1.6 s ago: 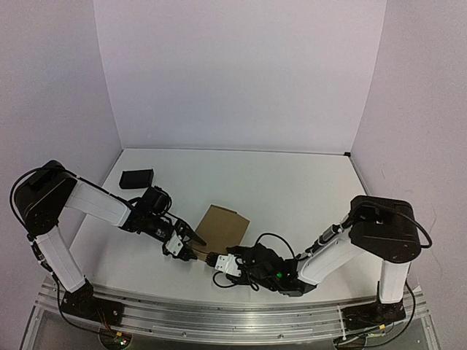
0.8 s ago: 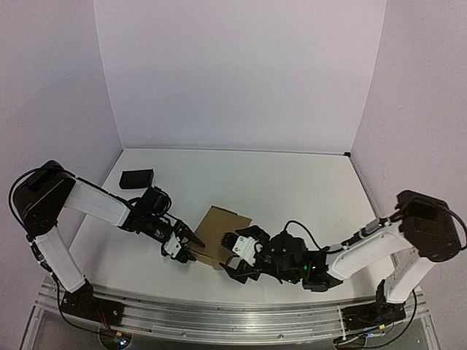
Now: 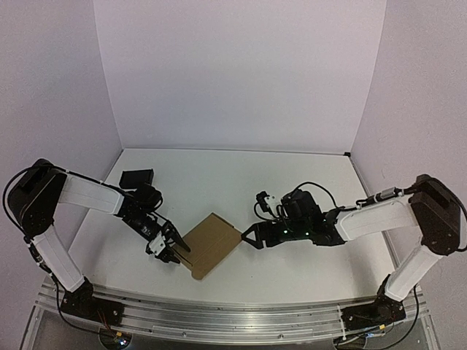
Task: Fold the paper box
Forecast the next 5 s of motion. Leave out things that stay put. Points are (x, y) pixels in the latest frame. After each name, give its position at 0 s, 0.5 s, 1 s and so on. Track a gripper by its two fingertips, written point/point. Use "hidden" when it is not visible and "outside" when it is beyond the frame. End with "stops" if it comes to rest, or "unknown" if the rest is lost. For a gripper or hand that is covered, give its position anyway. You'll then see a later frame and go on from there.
brown cardboard box: (207, 246) (209, 244) (210, 242) (210, 242) (212, 238) (211, 233) (210, 233) (208, 232) stops
robot's left gripper: (189, 250)/(180, 261) (190, 247)/(180, 259) (189, 244)/(172, 263) (200, 249)/(183, 267) (212, 248)/(200, 265) (204, 250)/(195, 262) (202, 244)/(188, 261) (207, 202)/(206, 225) (200, 201)/(211, 214) (204, 212)/(211, 220) (205, 215)/(211, 221)
robot's right gripper: (242, 237)/(259, 232) (232, 230)/(250, 229) (241, 226)/(258, 225) (237, 228)/(247, 228) (235, 232)/(242, 234) (235, 232)/(244, 233) (234, 232)/(245, 231) (231, 229)/(241, 229) (229, 232)/(238, 232) (230, 229)/(240, 228) (235, 235)/(244, 233)

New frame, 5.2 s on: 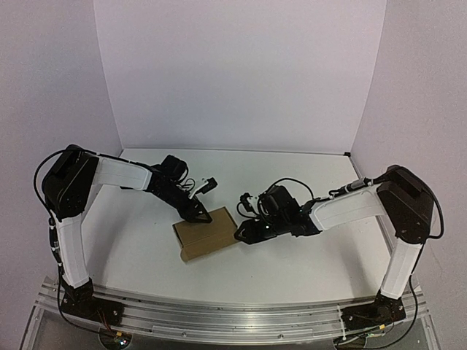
robot's left gripper: (206, 216)/(210, 221) (207, 217)/(210, 222) (207, 217)/(209, 222) (206, 218)/(209, 223) (203, 216)/(208, 219) (195, 215)/(202, 216) stops
robot's right gripper: (236, 236)/(243, 235) (239, 242)/(244, 241) (235, 243)/(238, 242) (235, 237)/(246, 235) (240, 231)/(254, 229) (209, 268)/(228, 243) (204, 258)/(217, 230) (207, 254)/(219, 228) (209, 253)/(222, 229) (211, 255)/(227, 229) (202, 251)/(219, 224)

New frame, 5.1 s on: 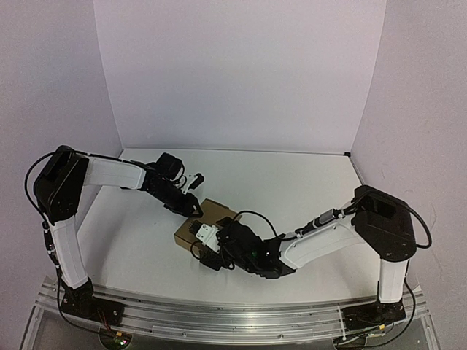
robot's right gripper: (202, 250)/(219, 223) (201, 256)/(215, 227) (204, 253)/(217, 226) (197, 256)/(211, 228) (192, 241)/(213, 217) (205, 271)/(223, 261) (208, 261)/(220, 256) (211, 258)/(218, 256) (208, 253)/(217, 249) (203, 249)/(212, 245) (213, 257)/(226, 250)

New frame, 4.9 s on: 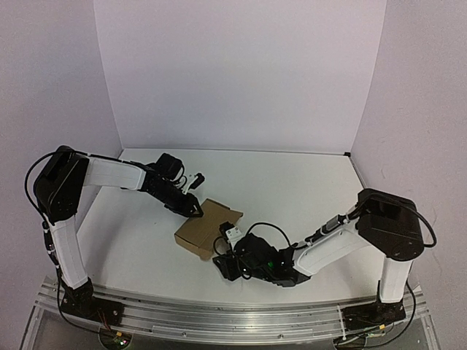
robot's right gripper: (214, 260)/(227, 253) (209, 261)/(224, 246) (207, 257)/(218, 232) (208, 256)/(216, 232) (209, 254)/(215, 237) (206, 253)/(213, 239) (209, 254)/(219, 240) (209, 255)/(216, 245) stops

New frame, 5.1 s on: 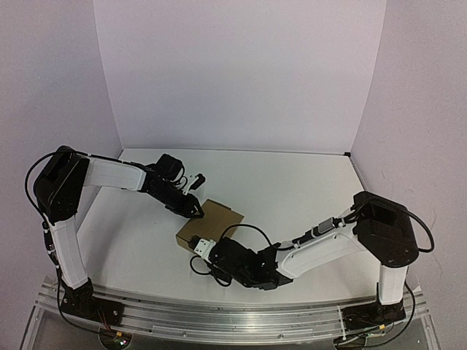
brown cardboard box: (209, 230) (209, 230) (209, 230) (209, 230) (209, 230) (208, 230) (208, 230) (208, 233) (206, 238) (204, 245) (204, 246)
robot's left gripper: (197, 215)/(202, 217) (197, 215)/(202, 217) (197, 215)/(202, 217) (197, 215)/(202, 217) (197, 215)/(202, 217) (197, 215)/(202, 217) (197, 215)/(202, 217) (198, 215)/(203, 217) (203, 221)/(205, 225) (204, 226)/(205, 231) (204, 227)/(205, 232)
robot's right gripper: (212, 255)/(217, 246) (212, 255)/(217, 245) (209, 257)/(215, 248) (208, 255)/(214, 246) (206, 255)/(211, 248) (199, 257)/(207, 250) (196, 263)/(207, 252) (208, 253)/(223, 239) (252, 225)/(267, 221) (236, 245)/(247, 242) (233, 250)/(241, 249)

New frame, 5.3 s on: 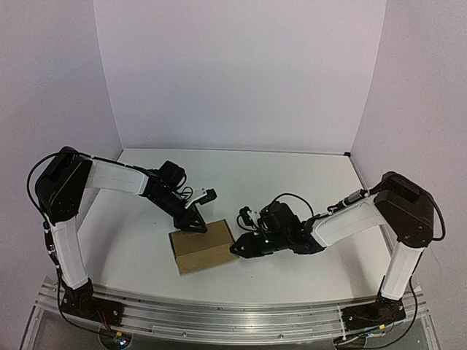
brown cardboard box: (204, 246) (202, 245) (202, 243) (201, 240) (202, 246) (200, 249) (200, 247) (209, 244) (221, 243) (236, 243) (239, 241)
robot's left gripper: (204, 227)/(205, 232) (203, 227)/(205, 231) (203, 226)/(204, 231) (202, 223)/(203, 228) (206, 231)/(204, 237) (211, 231)/(207, 239) (222, 212)/(215, 228) (174, 201)/(179, 219) (184, 235)/(189, 252) (201, 234)/(208, 251) (200, 243)/(208, 258)
robot's right gripper: (231, 250)/(236, 249) (231, 247)/(236, 247) (230, 247)/(238, 244) (229, 242)/(237, 239) (229, 255)/(235, 245) (227, 257)/(231, 252) (227, 257)/(231, 252) (233, 253)/(238, 250) (250, 256)/(254, 254) (262, 256)/(266, 254) (265, 255)/(268, 253)

